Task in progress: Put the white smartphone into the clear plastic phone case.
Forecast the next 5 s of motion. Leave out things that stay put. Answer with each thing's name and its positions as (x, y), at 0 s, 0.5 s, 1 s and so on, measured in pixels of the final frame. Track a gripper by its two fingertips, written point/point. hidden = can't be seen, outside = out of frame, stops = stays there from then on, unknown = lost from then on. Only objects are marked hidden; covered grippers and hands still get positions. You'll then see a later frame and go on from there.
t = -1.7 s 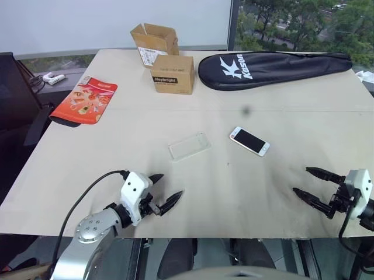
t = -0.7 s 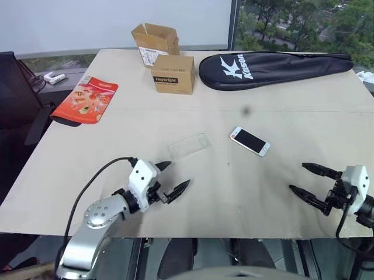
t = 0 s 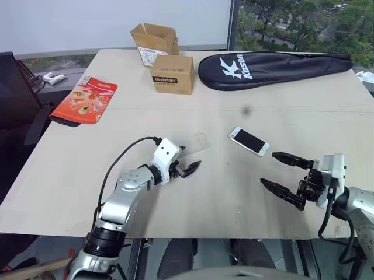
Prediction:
clear plastic phone case: (189, 146) (202, 160) (215, 173) (219, 178) stops
white smartphone: (250, 141) (250, 141) (250, 141) (250, 141) (250, 141) (250, 141) (250, 141) (250, 141) (250, 141) (250, 141) (243, 149)
left gripper: (185, 146)/(202, 161) (200, 163)/(210, 173) (214, 180)/(218, 185) (212, 172)/(217, 182) (188, 148)/(202, 169) (174, 151)/(189, 172) (175, 158)/(187, 181) (174, 155)/(185, 178) (176, 150)/(186, 174) (176, 148)/(186, 172) (178, 143)/(187, 164)
right gripper: (272, 154)/(260, 179) (281, 164)/(270, 191) (290, 174)/(279, 202) (292, 169)/(279, 194) (278, 145)/(263, 162) (262, 137)/(249, 151) (259, 141)/(249, 153) (260, 142)/(250, 156) (262, 137)/(251, 153) (262, 139)/(251, 152) (254, 145)/(245, 161)

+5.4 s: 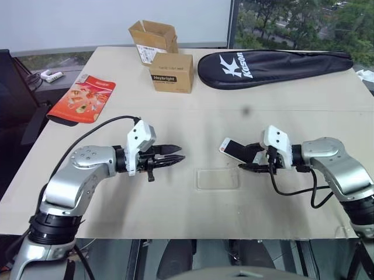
white smartphone: (240, 152) (240, 152) (240, 152) (237, 152) (233, 157) (232, 170) (230, 180) (230, 179) stops
left gripper: (182, 148)/(186, 157) (182, 154)/(182, 156) (182, 158)/(182, 160) (183, 158)/(184, 160) (190, 160)/(191, 162) (202, 169)/(202, 171) (211, 176)/(211, 178) stops
right gripper: (245, 146)/(238, 166) (256, 149)/(245, 167) (255, 149)/(244, 165) (253, 148)/(245, 166) (249, 150)/(244, 172) (245, 159)/(245, 182) (242, 166)/(244, 190) (241, 166)/(244, 189) (241, 165)/(243, 188) (243, 164)/(244, 187) (254, 161)/(254, 187)

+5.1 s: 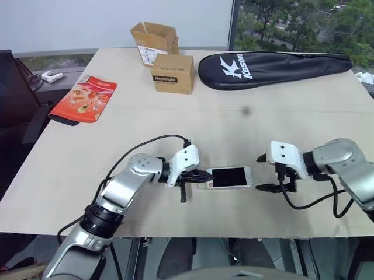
clear plastic phone case: (218, 178) (223, 178) (229, 178) stops
left gripper: (213, 177)/(213, 178) (204, 174)/(204, 177) (207, 175)/(207, 177) (212, 169)/(212, 171) (218, 167)/(218, 170) (224, 176)/(224, 178) (223, 176)/(223, 178) (223, 176)/(223, 178) (223, 176)/(223, 178) (223, 176)/(223, 178) (201, 173)/(206, 183)
right gripper: (257, 160)/(255, 187) (258, 171)/(258, 179) (257, 174)/(257, 176) (259, 166)/(259, 169) (259, 159)/(259, 161) (252, 166)/(252, 168) (250, 171)/(250, 173) (248, 176)/(248, 178) (248, 180)/(248, 182) (247, 181)/(247, 183) (271, 176)/(267, 185)

